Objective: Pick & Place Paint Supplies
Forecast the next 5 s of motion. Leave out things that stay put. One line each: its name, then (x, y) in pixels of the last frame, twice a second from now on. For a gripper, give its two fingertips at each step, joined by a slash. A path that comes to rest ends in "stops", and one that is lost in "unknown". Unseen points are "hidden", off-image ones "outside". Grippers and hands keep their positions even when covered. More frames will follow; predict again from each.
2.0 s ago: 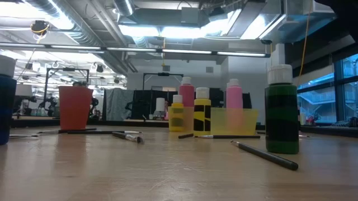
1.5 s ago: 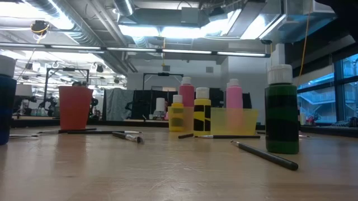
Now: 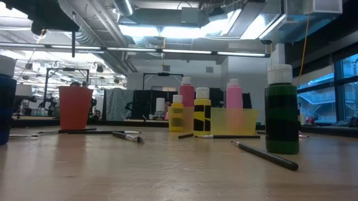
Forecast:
black paintbrush: (74, 35) (81, 54) (81, 62) (81, 65) (82, 74) (81, 81) hidden hidden hidden hidden hidden
robot's left gripper: (79, 31)/(79, 30) (87, 49)/(87, 48) (85, 57)/(85, 57) (87, 59)/(87, 59) (87, 71)/(87, 71) (85, 80)/(86, 79) (84, 83)/(88, 79) (88, 64)/(91, 58) (91, 47)/(92, 39) stops
robot's right gripper: outside outside outside outside outside outside outside outside outside (211, 3)/(218, 17) (210, 33)/(223, 45)

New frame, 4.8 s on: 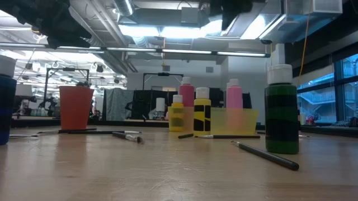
yellow paint bottle with black tape: (202, 113) (202, 113) (202, 113) (202, 113) (202, 113) (202, 113) (203, 113) (204, 113) (215, 99) (218, 76) (222, 53)
black paintbrush with silver ferrule: (228, 137) (228, 137) (228, 137) (228, 137) (228, 137) (228, 137) (228, 137) (228, 137) (233, 137) (239, 138) (242, 139)
robot's left gripper: (90, 47)/(91, 39) (89, 49)/(90, 42) (86, 53)/(85, 46) (85, 54)/(84, 46) (85, 54)/(84, 46) stops
robot's right gripper: (214, 17)/(224, 31) (200, 47)/(215, 58) (196, 71)/(212, 78) (197, 90)/(214, 95) (196, 96)/(212, 99) (193, 95)/(206, 99) (197, 101)/(209, 103) (200, 106)/(210, 107) (209, 97)/(219, 99) (214, 64)/(223, 67) (217, 47)/(225, 51)

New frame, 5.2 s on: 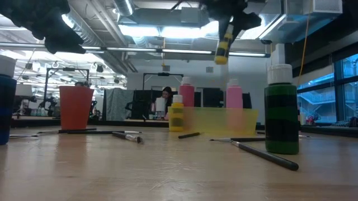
yellow paint bottle with black tape: (224, 45) (234, 59) (244, 73) (247, 84) (245, 91) (243, 99) (241, 101) (240, 105) (240, 111) (239, 115) (239, 116)
robot's right gripper: (222, 39)/(230, 43) (275, 43)/(284, 45) (253, 67)/(263, 70) (242, 80)/(251, 82) (240, 93)/(250, 94) (238, 102)/(248, 102) (236, 102)/(245, 103) (236, 107)/(246, 108) (235, 108)/(246, 109) stops

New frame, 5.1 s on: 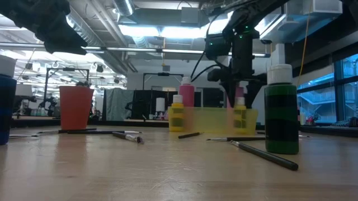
robot's right gripper: (233, 108)/(248, 108) (233, 92)/(248, 93) (222, 50)/(235, 56) (229, 28)/(229, 40) (215, 55)/(208, 62) (213, 79)/(201, 80) (213, 111)/(200, 109) (203, 98)/(196, 101) (195, 96)/(195, 102) (207, 120)/(207, 122) (210, 132)/(209, 132)

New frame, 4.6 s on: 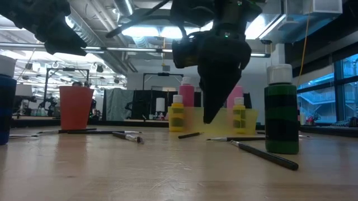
black paintbrush with silver ferrule: (240, 139) (240, 139) (240, 139) (240, 139) (242, 139) (239, 134) (227, 104) (175, 28) hidden hidden hidden
robot's left gripper: (86, 56)/(86, 49) (86, 56)/(86, 49) (86, 56)/(86, 49) (86, 56)/(86, 49) (86, 56)/(86, 48) (86, 56)/(86, 48) (86, 55)/(86, 48) (95, 18)/(85, 4) outside outside outside
robot's right gripper: (207, 121)/(207, 123) (211, 134)/(210, 133) (212, 141)/(210, 140) (213, 141)/(212, 141) (214, 141)/(214, 141) (212, 140)/(212, 140) (194, 101)/(194, 101) (147, 10)/(147, 10) outside outside outside

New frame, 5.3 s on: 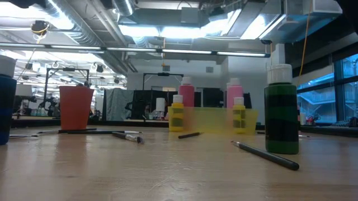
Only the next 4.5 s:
black paintbrush with silver ferrule: hidden hidden hidden hidden hidden (106, 8) (88, 39) (81, 51) (76, 62) (75, 72)
robot's left gripper: outside outside outside outside outside (115, 14)/(115, 13) (97, 38)/(97, 38) (87, 50)/(88, 50) (83, 67)/(83, 67) (84, 75)/(84, 75)

